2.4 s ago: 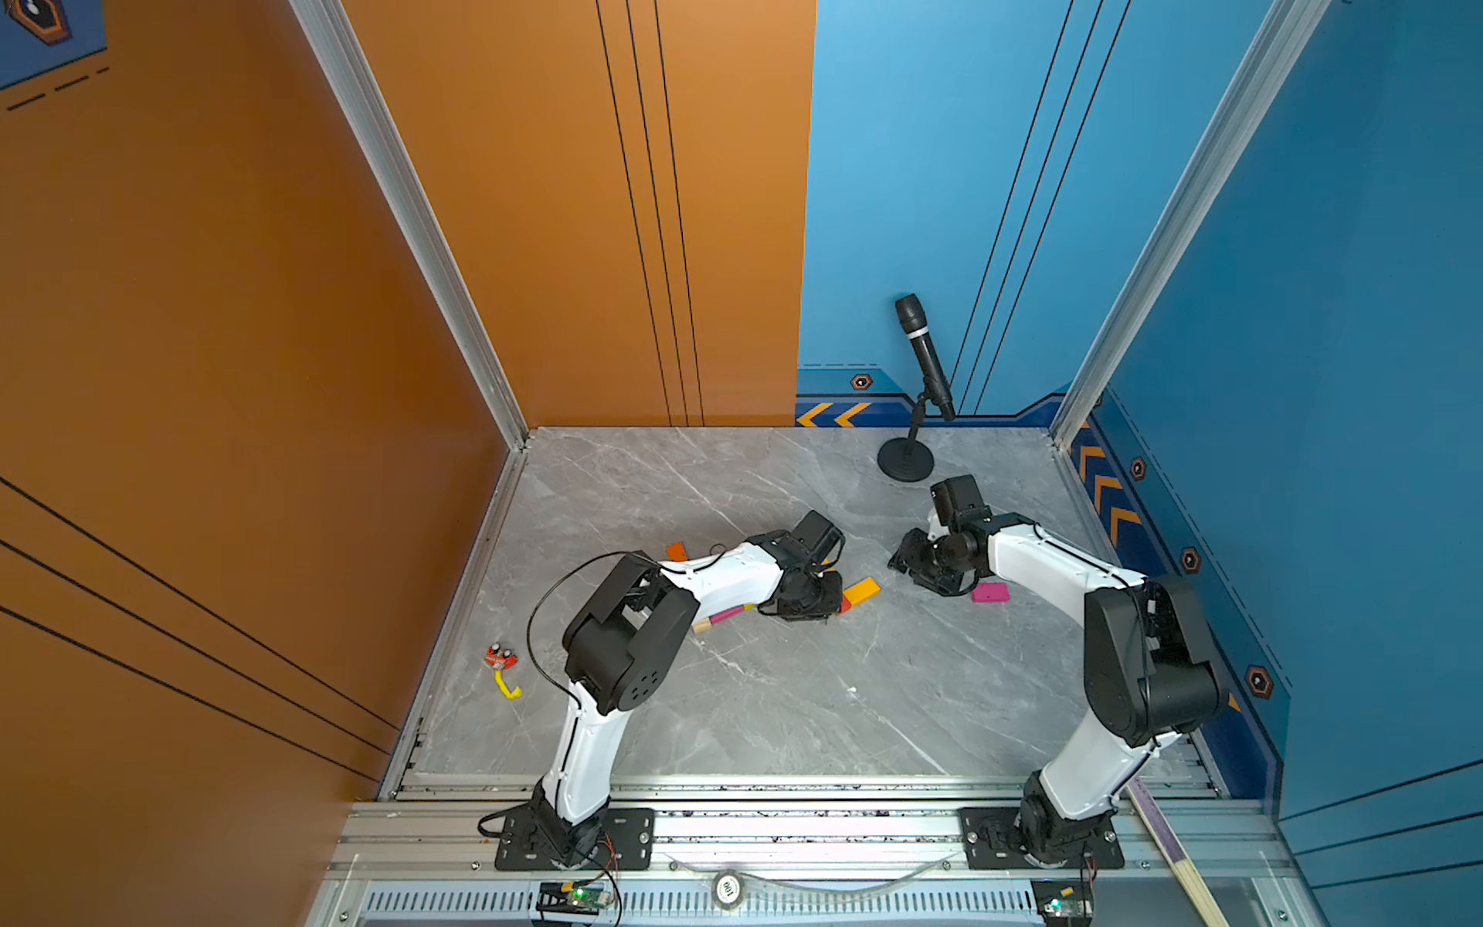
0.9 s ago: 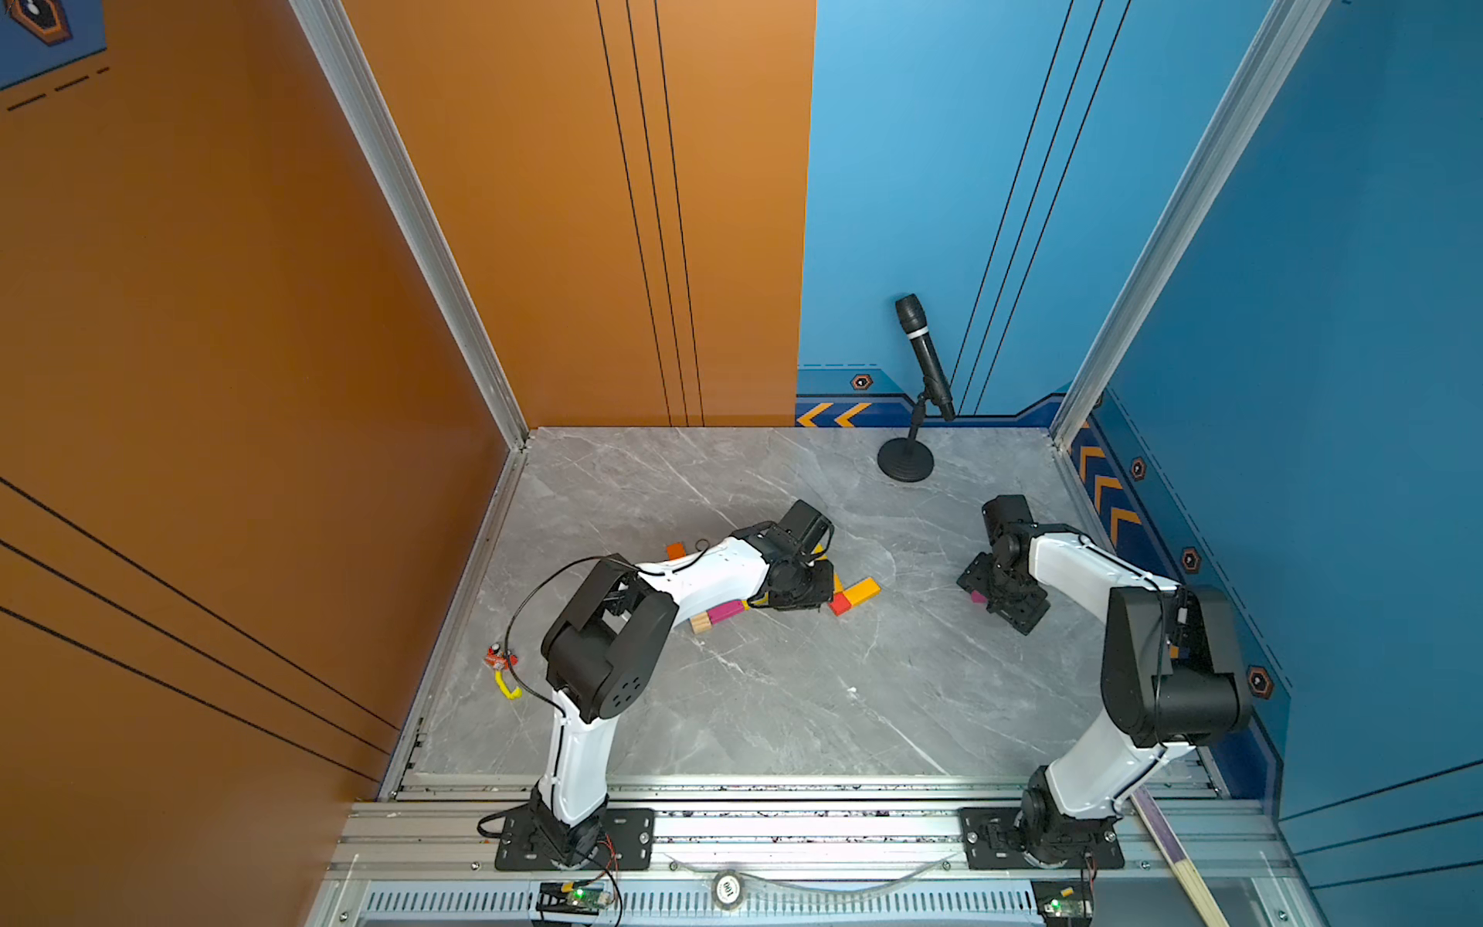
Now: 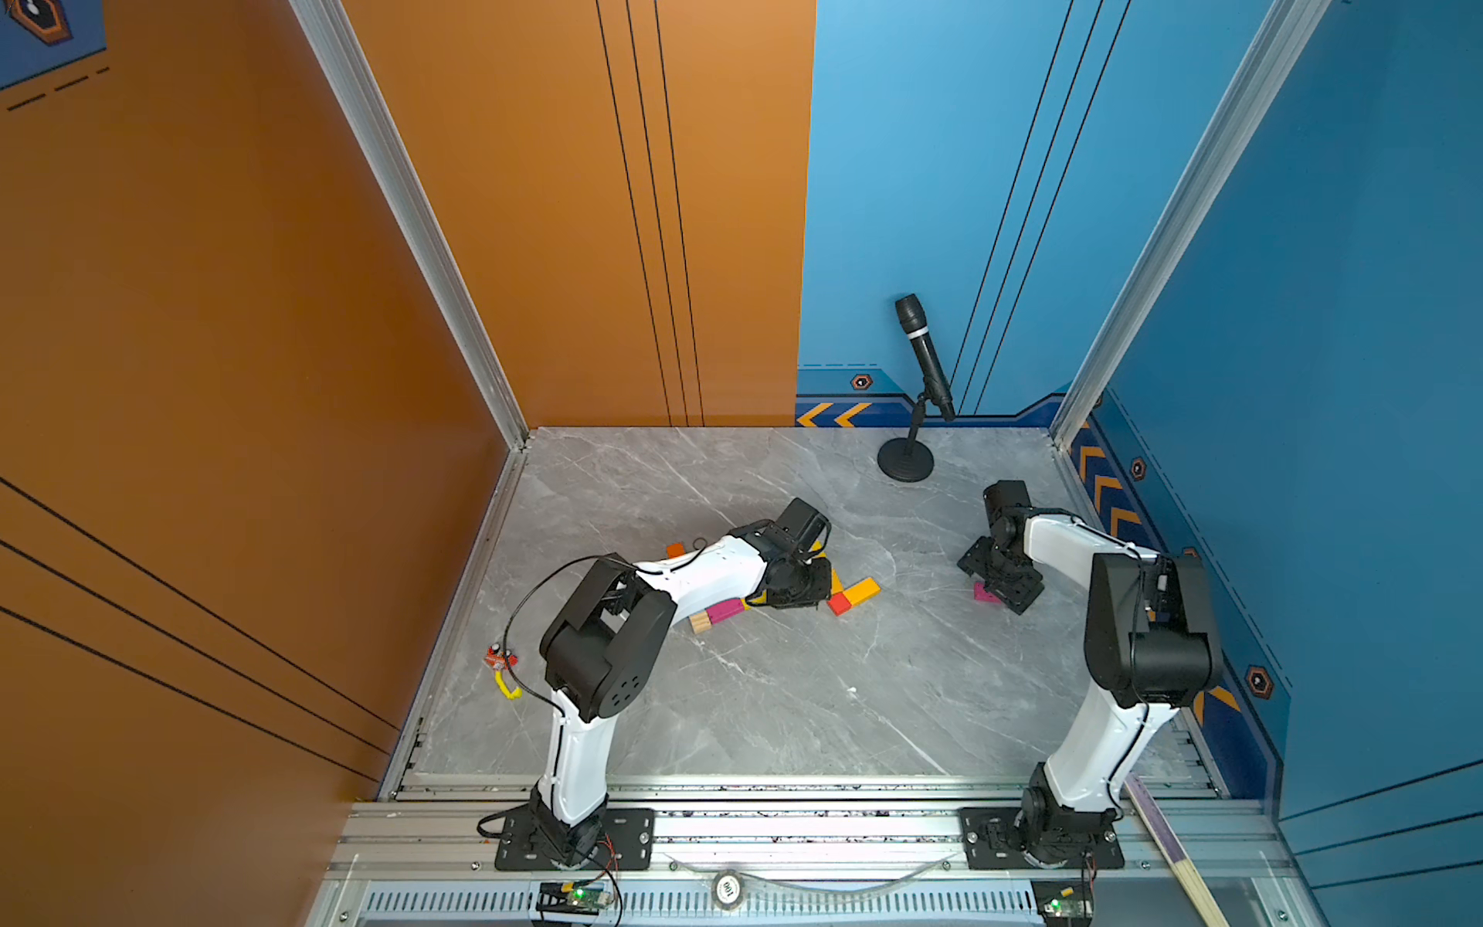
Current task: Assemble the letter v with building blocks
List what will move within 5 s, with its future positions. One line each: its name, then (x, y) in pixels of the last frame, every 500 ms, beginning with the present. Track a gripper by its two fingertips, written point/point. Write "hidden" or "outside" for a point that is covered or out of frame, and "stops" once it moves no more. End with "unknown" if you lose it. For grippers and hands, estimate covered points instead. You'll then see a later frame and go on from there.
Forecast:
magenta block: (989, 591) (985, 586) (970, 582) (927, 569) (896, 566) stops
robot's right gripper: (974, 574)/(1010, 604) (974, 569)/(997, 587) (966, 573)/(978, 582) (924, 558)/(936, 565) (891, 554)/(903, 562) (885, 556)/(897, 564) stops

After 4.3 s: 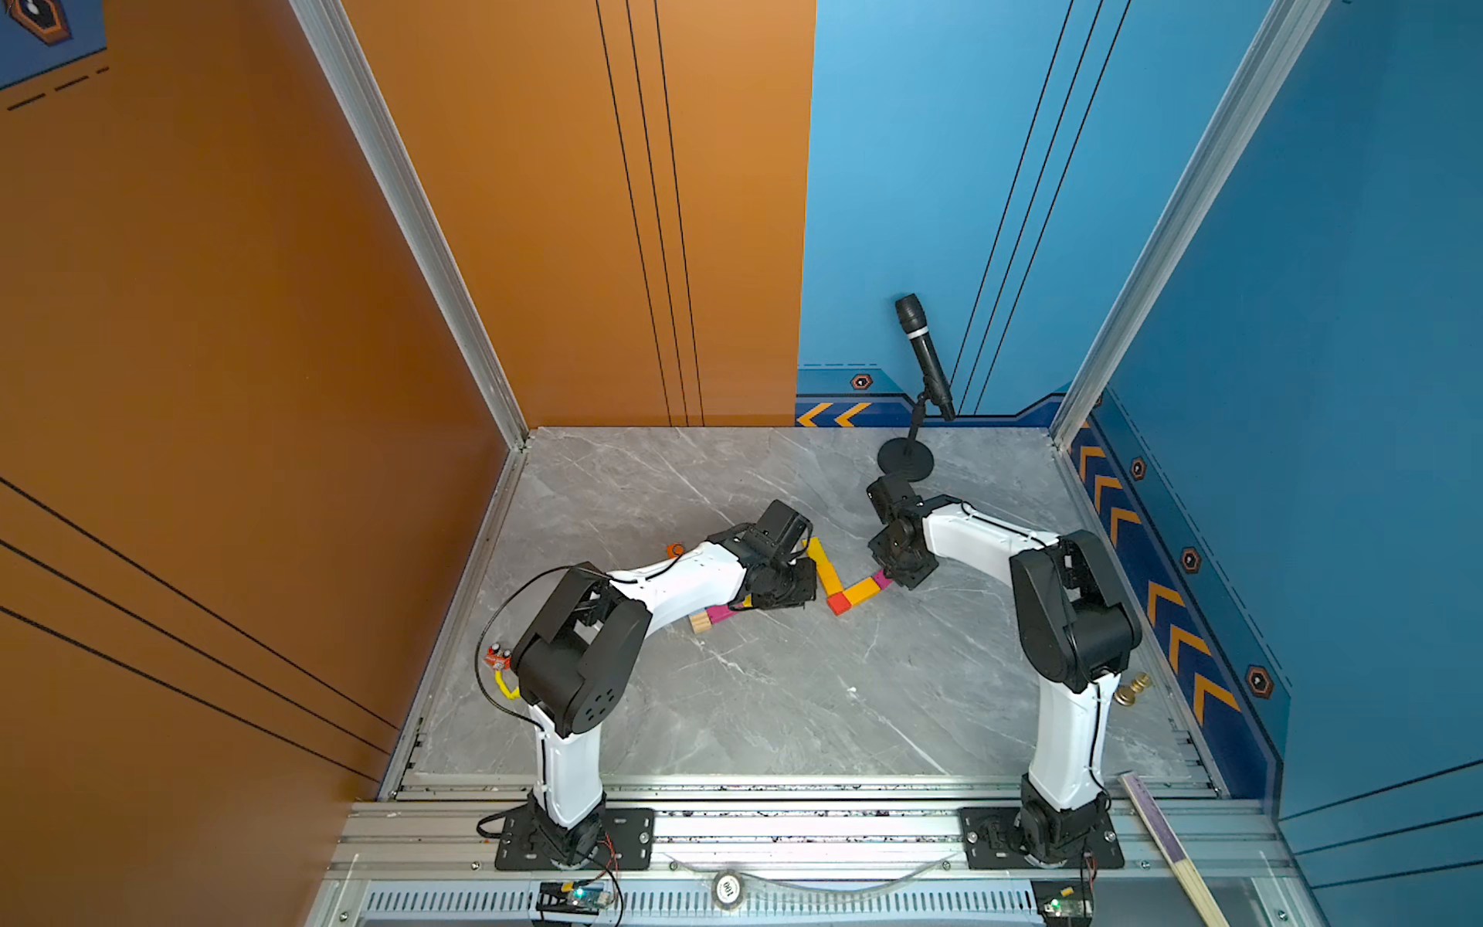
robot's right gripper: (889, 565)/(899, 575) (888, 565)/(898, 576) (884, 560)/(899, 577) (875, 547)/(905, 584) (887, 547)/(923, 589) (928, 550)/(929, 551) (912, 558)/(912, 559) (905, 555)/(906, 556) stops

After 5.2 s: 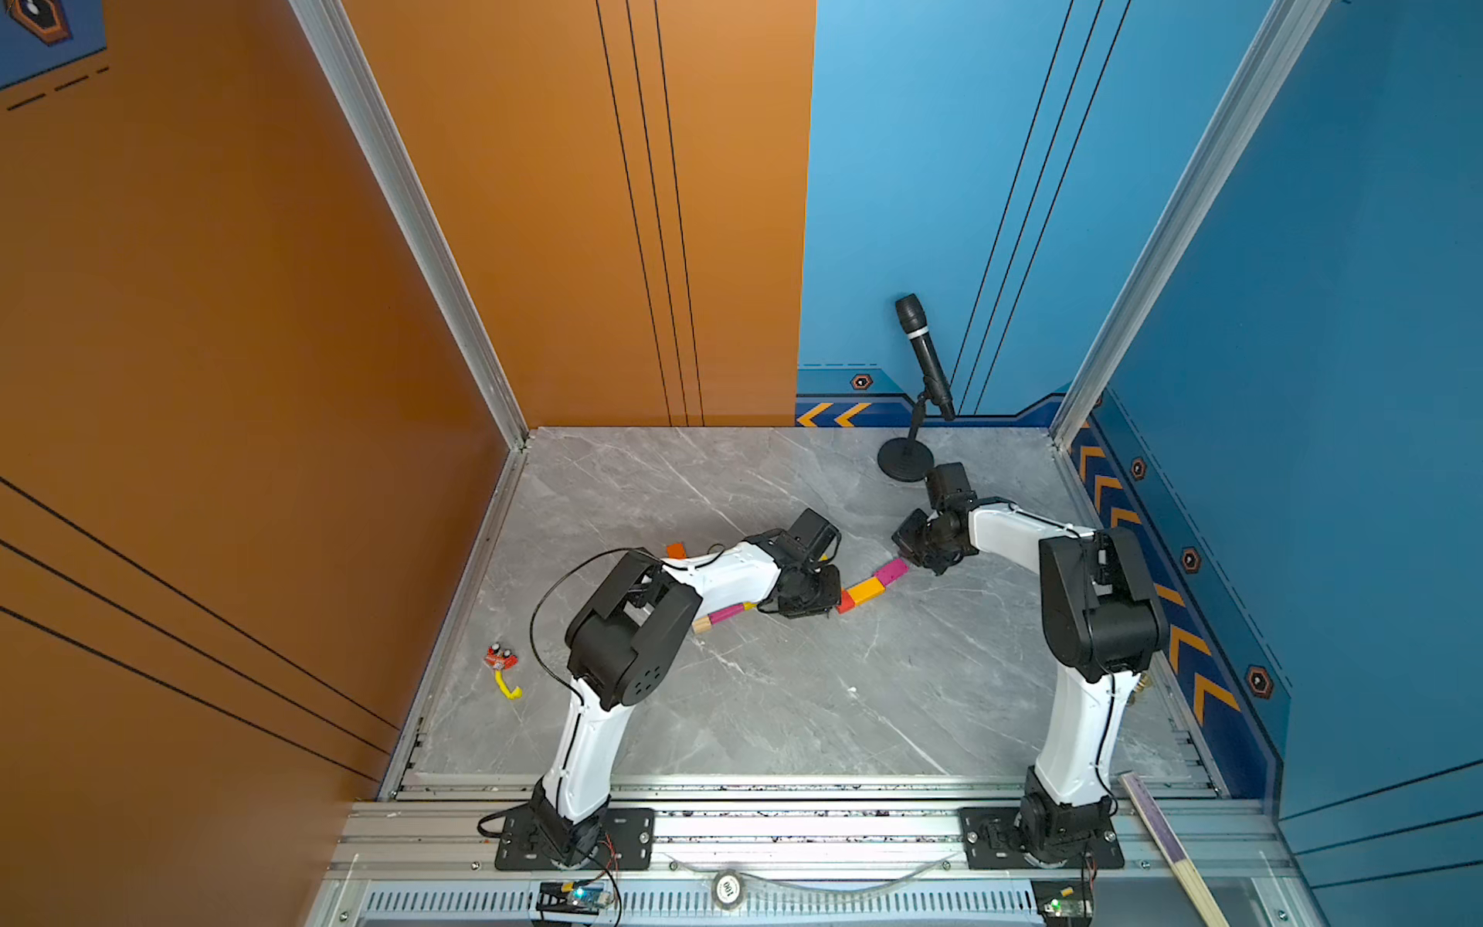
robot's left gripper: (831, 607)/(832, 607) (825, 606)/(826, 606) (850, 540)/(850, 540) (874, 560)/(874, 560) (879, 559)/(880, 559) (886, 561)/(887, 561) stops
robot's right gripper: (901, 553)/(902, 553) (907, 555)/(908, 556) (935, 552)/(935, 553) (921, 591)/(921, 592) stops

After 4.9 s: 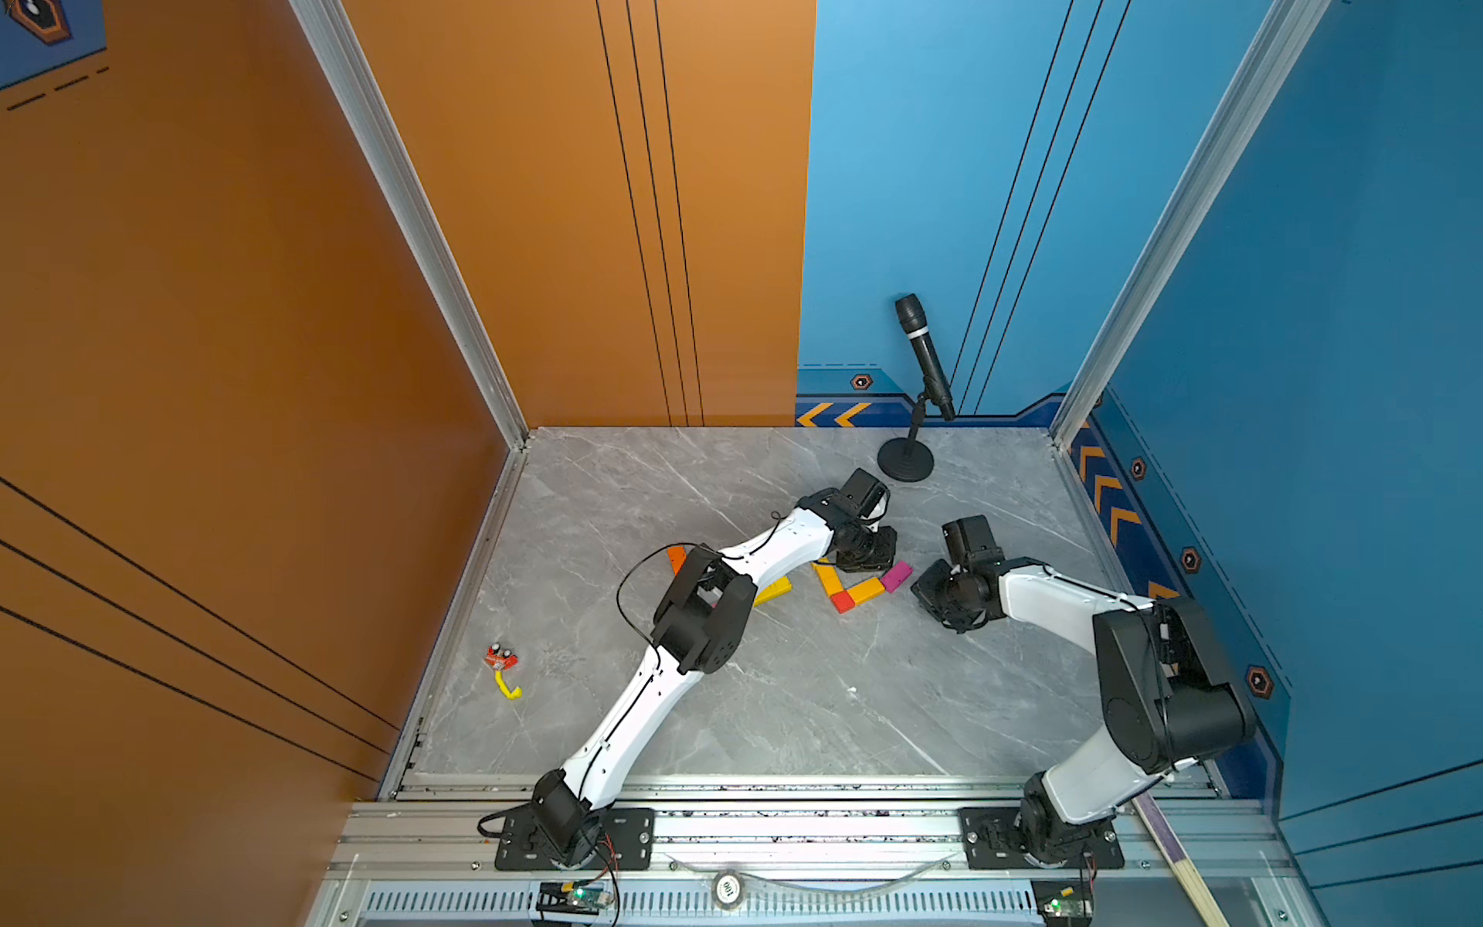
robot's left gripper: (892, 567)/(893, 567) (877, 556)/(878, 555) (880, 553)/(881, 553) (880, 554)/(881, 553) (881, 555)/(882, 555) (888, 561)/(889, 561) (889, 563)/(890, 563) (891, 565)/(892, 565) (887, 546)/(888, 546) (868, 479)/(869, 479) (688, 451)/(742, 458)
robot's right gripper: (922, 602)/(922, 603) (912, 589)/(913, 589) (900, 588)/(900, 588) (895, 588)/(896, 588) (892, 587)/(892, 587) (908, 587)/(909, 588) (909, 590)/(909, 590) (909, 591)/(910, 591) (914, 581)/(914, 582) (954, 544)/(959, 549) (998, 515)/(1053, 540)

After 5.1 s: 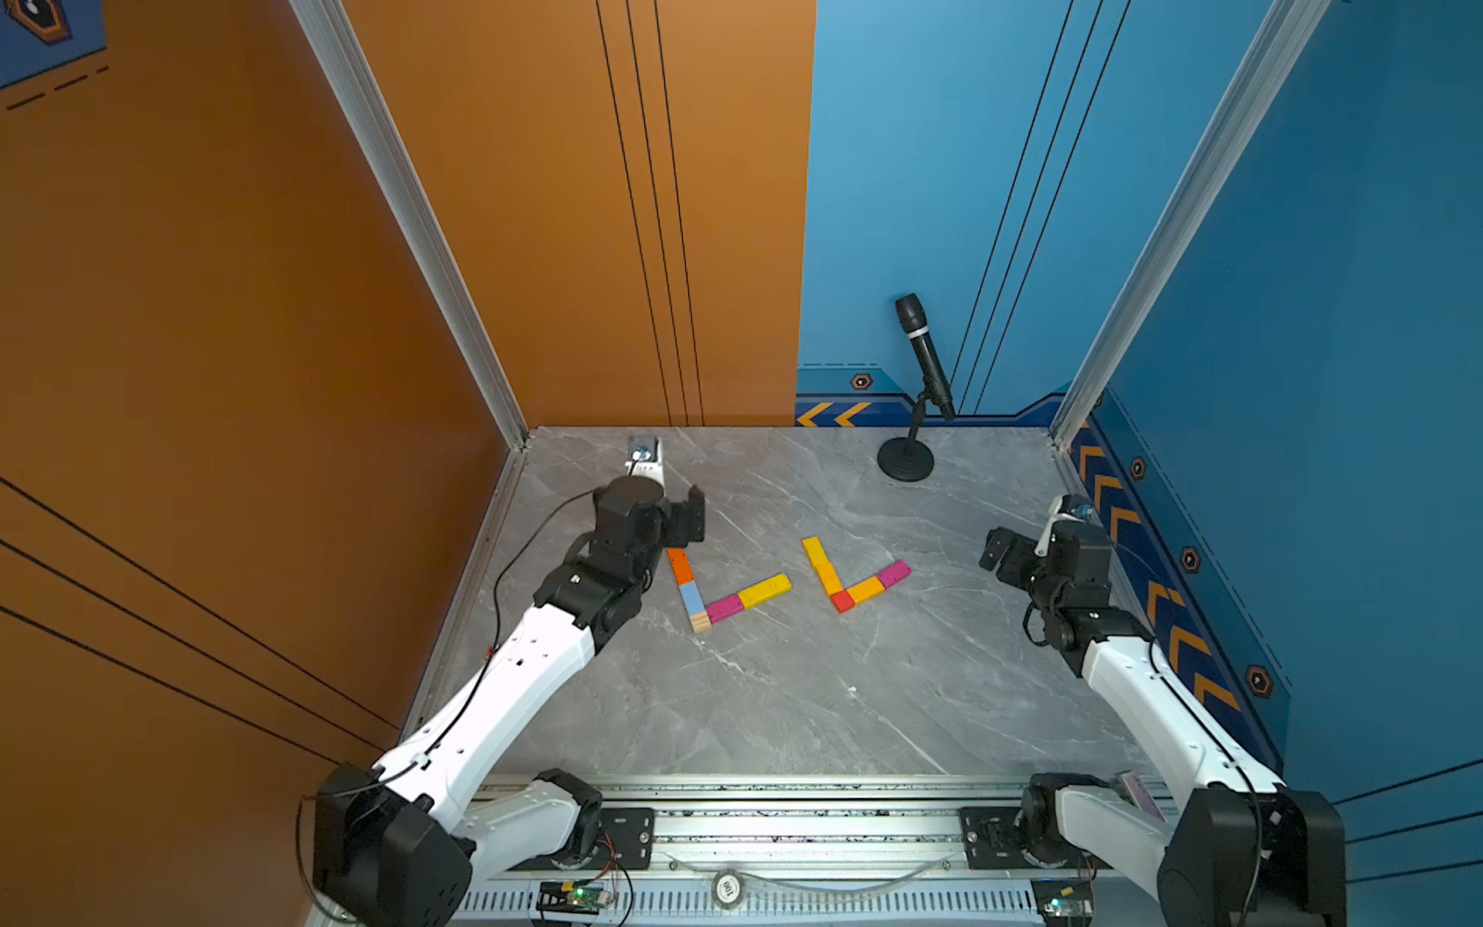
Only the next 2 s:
robot's left gripper: (633, 485)/(697, 489) (537, 593)/(596, 577) (567, 577)/(622, 568) (571, 561)/(626, 554) (576, 562)/(631, 557)
robot's right gripper: (992, 533)/(1048, 555) (976, 559)/(1033, 570) (958, 558)/(1015, 563) stops

